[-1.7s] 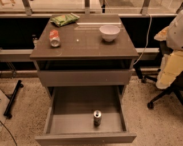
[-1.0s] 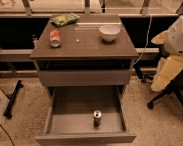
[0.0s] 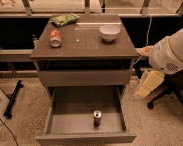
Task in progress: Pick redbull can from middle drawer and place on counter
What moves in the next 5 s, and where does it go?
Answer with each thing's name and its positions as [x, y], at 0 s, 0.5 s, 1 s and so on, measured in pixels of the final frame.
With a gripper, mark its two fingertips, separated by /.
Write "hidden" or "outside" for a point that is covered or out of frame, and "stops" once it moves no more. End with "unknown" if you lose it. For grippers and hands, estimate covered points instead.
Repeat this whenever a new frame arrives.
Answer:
robot gripper: [137, 97]/[138, 51] [129, 103]/[132, 58] [120, 107]/[126, 66] [114, 111]/[121, 73] [112, 113]/[119, 77] [105, 115]/[114, 83] [99, 117]/[109, 88] [98, 117]/[108, 89] [95, 120]/[106, 93] [93, 122]/[104, 97] [93, 122]/[103, 103]

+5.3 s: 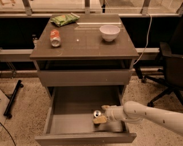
blue and silver Red Bull can: [97, 118] [94, 112] [85, 106] [89, 104] [91, 102] [88, 104] [88, 104] stops
robot gripper: [93, 121]/[102, 107] [95, 116]/[99, 111] [96, 112]/[97, 109] [93, 115]/[99, 105] [90, 121]/[104, 100] [83, 118]/[99, 98] [77, 114]/[95, 96] [76, 112]/[94, 96] [76, 111]/[95, 97] [80, 109]/[93, 100] [84, 107]/[90, 102]

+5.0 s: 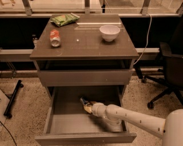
blue and silver Red Bull can: [87, 105] [89, 105] [92, 104] [97, 104] [102, 100] [102, 93] [100, 86] [98, 78] [94, 66] [91, 54] [87, 46]
robot gripper: [84, 107]/[90, 102] [86, 108]/[92, 102] [90, 108]/[96, 101] [96, 109]/[100, 100] [102, 106]/[104, 95] [103, 99]/[104, 86] [102, 92]/[101, 78] [100, 85]/[99, 70] [96, 73]/[95, 59] [92, 60]/[93, 47] [88, 52]/[90, 40]

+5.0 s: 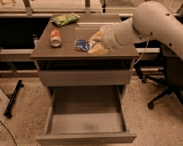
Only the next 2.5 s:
blue and silver Red Bull can: [87, 46] [87, 39] [86, 36] [85, 36] [83, 38] [81, 39]
robot gripper: [88, 52]/[90, 40] [87, 44]/[90, 33] [86, 42]/[90, 31] [84, 42]/[89, 32] [82, 43]/[87, 34] [80, 44]/[85, 35]

